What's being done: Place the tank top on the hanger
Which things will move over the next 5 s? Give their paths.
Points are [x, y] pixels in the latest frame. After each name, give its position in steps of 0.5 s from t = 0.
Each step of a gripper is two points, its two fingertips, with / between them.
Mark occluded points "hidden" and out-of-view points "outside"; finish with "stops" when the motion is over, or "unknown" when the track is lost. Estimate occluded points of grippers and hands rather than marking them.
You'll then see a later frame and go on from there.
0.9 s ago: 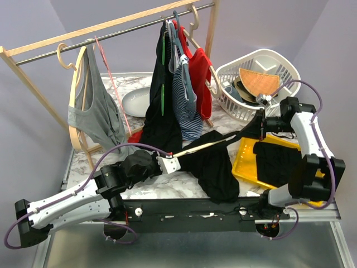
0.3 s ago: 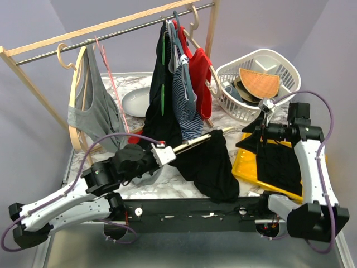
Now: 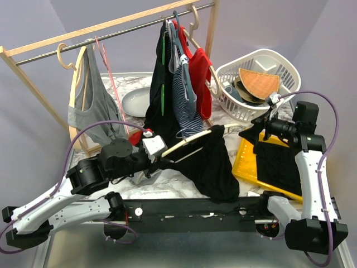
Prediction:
black tank top: [206, 165] [194, 171] [180, 167] [168, 158] [165, 157] [163, 158] [159, 153] [150, 138] [153, 137] [159, 133] [162, 120]
cream hanger with metal hook: [183, 147] [160, 159] [140, 153] [129, 138] [127, 140] [122, 141] [117, 131] [111, 104] [127, 100] [141, 89] [145, 71]
pink wire hanger: [112, 88] [112, 88] [112, 88] [112, 88] [112, 87] [112, 87] [111, 85] [111, 84] [112, 82] stops
robot's left gripper: [169, 159]/[169, 159] [150, 180]/[150, 181] [131, 168]/[132, 168] [122, 151]/[123, 151] [117, 154]/[118, 155] [119, 158]/[120, 159] [110, 151]/[111, 151] [108, 124]/[109, 124] [115, 117]/[116, 117] [136, 102]/[137, 103] [143, 79]/[144, 79]

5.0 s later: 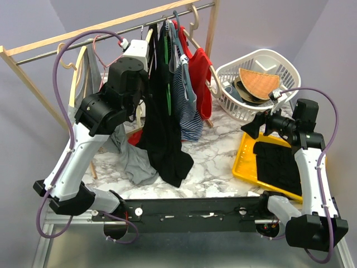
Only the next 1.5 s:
robot's left gripper: [143, 80]/[144, 80] [141, 73]/[142, 73] [143, 73]/[152, 73] [127, 77]/[150, 79]

